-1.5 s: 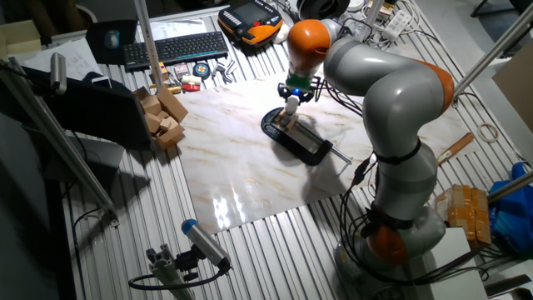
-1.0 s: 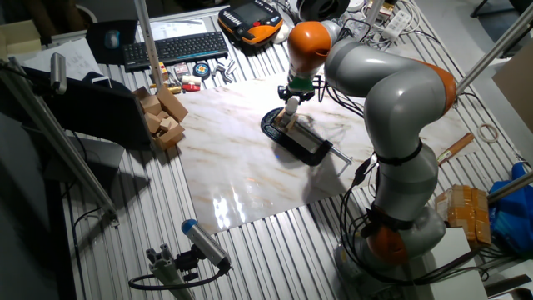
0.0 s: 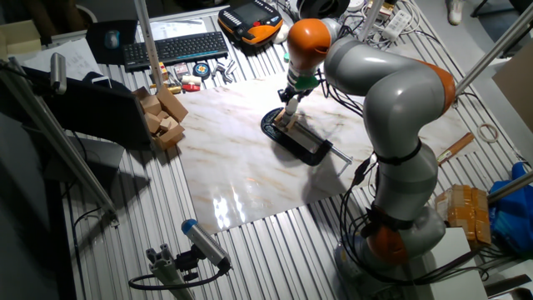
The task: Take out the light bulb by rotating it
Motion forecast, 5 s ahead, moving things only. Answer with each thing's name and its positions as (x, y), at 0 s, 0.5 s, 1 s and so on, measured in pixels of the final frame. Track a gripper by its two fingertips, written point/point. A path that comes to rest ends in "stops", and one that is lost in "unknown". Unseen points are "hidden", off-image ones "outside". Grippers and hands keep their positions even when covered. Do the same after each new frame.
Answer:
gripper: (286, 104)/(296, 101) (288, 101)/(294, 98) (288, 99)/(294, 97) (283, 97)/(297, 95) (283, 95)/(300, 97) (283, 95)/(300, 98) (284, 95)/(300, 100) (285, 95)/(299, 102) stops

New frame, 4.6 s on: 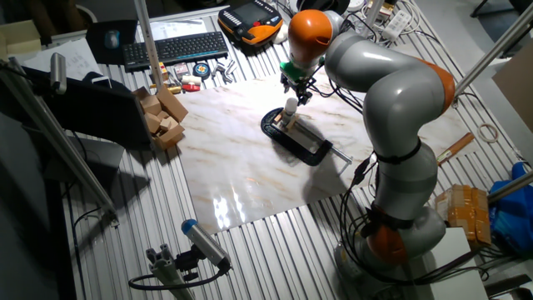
gripper: (287, 92)/(298, 104) (288, 92)/(297, 105) (289, 92)/(296, 106) (291, 94)/(295, 107) (293, 94)/(294, 109) (294, 92)/(292, 109) (295, 95)/(291, 108) (297, 96)/(289, 108) (298, 97)/(288, 107) stops

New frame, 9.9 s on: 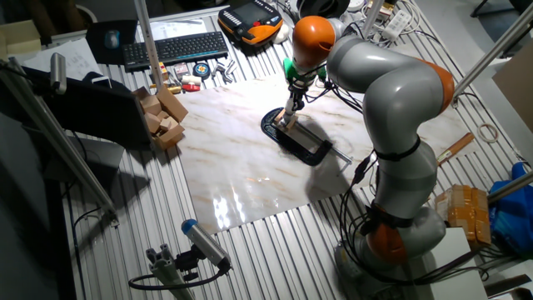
white light bulb: (289, 107) (289, 106) (290, 106) (291, 105) (297, 99) (305, 98) (311, 99) (315, 100) (316, 100) (319, 102) (326, 103)
gripper: (291, 100)/(293, 109) (291, 100)/(294, 109) (290, 100)/(295, 109) (289, 99)/(296, 107) (291, 94)/(300, 101) (303, 92)/(311, 99) (310, 93)/(317, 101) (313, 95)/(320, 103) (314, 95)/(320, 104) (314, 94)/(321, 105) (312, 90)/(323, 107)

